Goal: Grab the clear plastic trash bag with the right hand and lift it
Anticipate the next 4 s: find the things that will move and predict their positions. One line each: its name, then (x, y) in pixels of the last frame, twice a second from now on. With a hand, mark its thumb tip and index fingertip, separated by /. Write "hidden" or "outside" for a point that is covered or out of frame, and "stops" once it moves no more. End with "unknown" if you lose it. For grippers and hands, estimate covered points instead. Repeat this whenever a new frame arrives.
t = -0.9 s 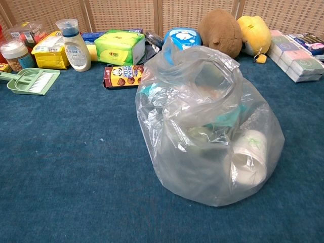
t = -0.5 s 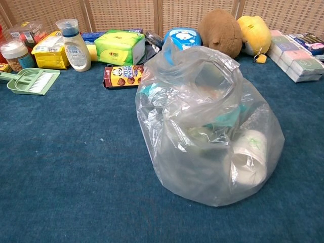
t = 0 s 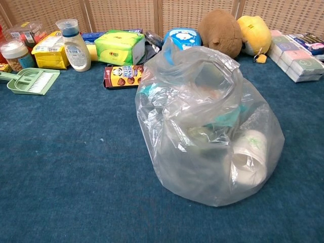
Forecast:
clear plastic trash bag: (208, 129) (208, 129) (208, 129) (207, 128) (206, 129) (204, 125) (207, 97) (224, 75) (243, 60)
right robot hand: outside (304, 62)/(306, 72) (259, 65)/(246, 78) (219, 43)/(195, 73) (183, 34)/(163, 75) (147, 7)/(118, 68) outside outside outside

